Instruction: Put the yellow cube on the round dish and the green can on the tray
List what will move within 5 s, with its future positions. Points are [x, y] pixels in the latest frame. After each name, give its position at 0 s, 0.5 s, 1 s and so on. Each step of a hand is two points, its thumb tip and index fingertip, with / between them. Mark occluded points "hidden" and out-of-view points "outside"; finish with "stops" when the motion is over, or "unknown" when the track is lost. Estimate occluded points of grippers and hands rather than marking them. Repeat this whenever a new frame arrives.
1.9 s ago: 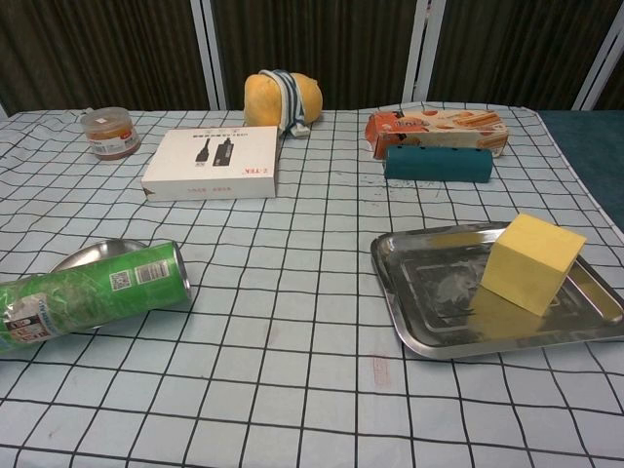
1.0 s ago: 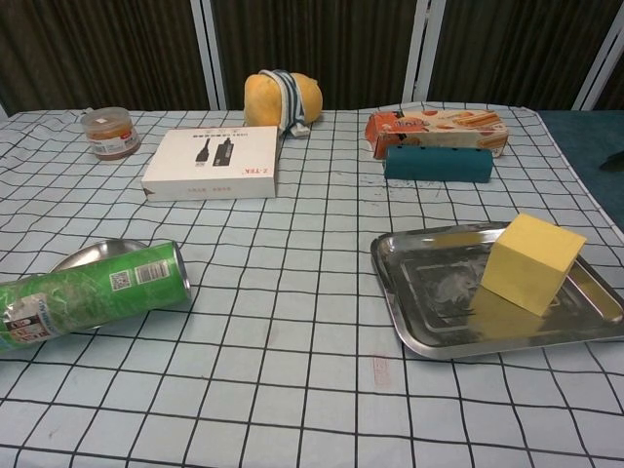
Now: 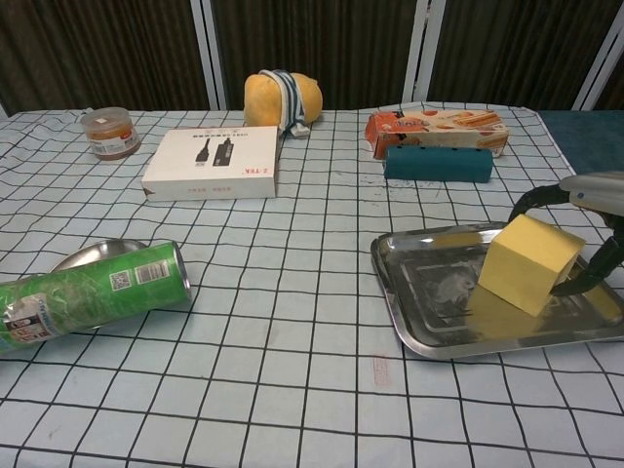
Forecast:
yellow cube: [530, 264] [446, 223] [359, 198] [293, 210] [269, 229] stops
green can: [81, 296] [81, 296] [81, 296] [81, 296] [81, 296] [81, 296] [81, 296] [80, 289] [80, 288] [91, 264] [148, 247]
round metal dish: [100, 283] [100, 283] [100, 283] [100, 283] [100, 283] [100, 283] [100, 283] [100, 283] [104, 280] [114, 274] [114, 274]
left robot hand: outside outside outside outside outside outside outside [52, 282]/[98, 212] [70, 311]/[115, 230] [86, 297]/[122, 218] [143, 283]/[175, 208]
right robot hand: [553, 291]/[509, 222] [466, 249]/[430, 178] [377, 222]/[350, 151] [316, 225]/[288, 147] [315, 221]/[276, 124] outside outside outside outside outside outside

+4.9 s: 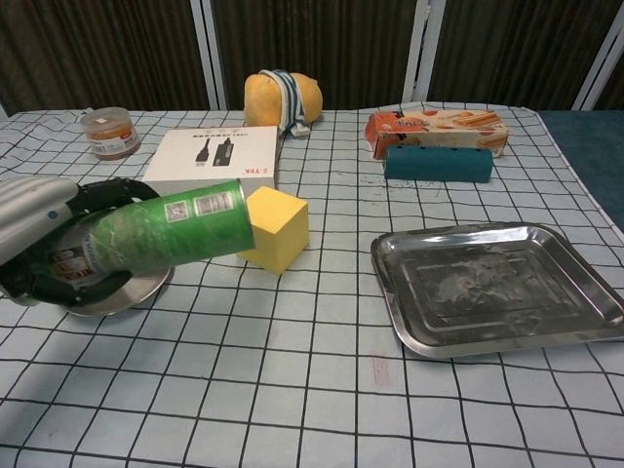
yellow cube: [269, 229] [269, 229] [269, 229] [269, 229] [269, 229] [269, 229] [269, 229] [268, 229] [258, 227] [187, 199] [115, 205]
green can: [132, 239] [213, 282] [275, 316] [264, 318] stops
left robot hand: [129, 275]/[159, 199] [199, 315]/[238, 244] [249, 344]/[299, 272] [229, 311]/[290, 223] [253, 238]/[306, 147] [307, 250]/[356, 173] [315, 257]/[358, 190] [293, 254]/[329, 192] [286, 251]/[319, 188] [220, 219]/[256, 162] [152, 223]/[189, 168]

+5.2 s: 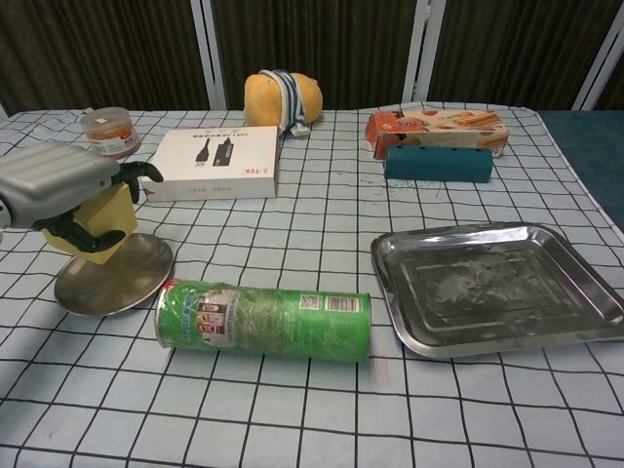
yellow cube: [87, 216] [59, 237] [68, 248] [71, 253] stops
green can: [263, 321] [263, 321] [263, 321] [263, 321] [263, 321] [263, 321] [244, 316] [250, 300] [279, 273] [449, 242] [509, 272]
left robot hand: [124, 234]/[161, 179] [96, 254]/[140, 189] [50, 226]/[93, 149] outside outside outside outside outside outside outside outside
right robot hand: outside outside outside [622, 224]/[598, 119] [486, 317]/[390, 189] [334, 367]/[268, 263] [281, 389]/[233, 289] [276, 356]/[246, 270] [298, 313]/[282, 244] [459, 279]/[436, 213] [524, 289]/[475, 189]

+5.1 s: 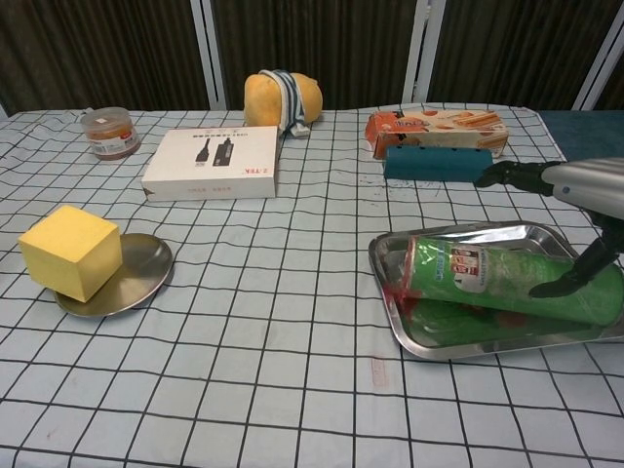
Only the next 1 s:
right robot hand: [530, 293]/[476, 184] [612, 240]/[575, 107] outside

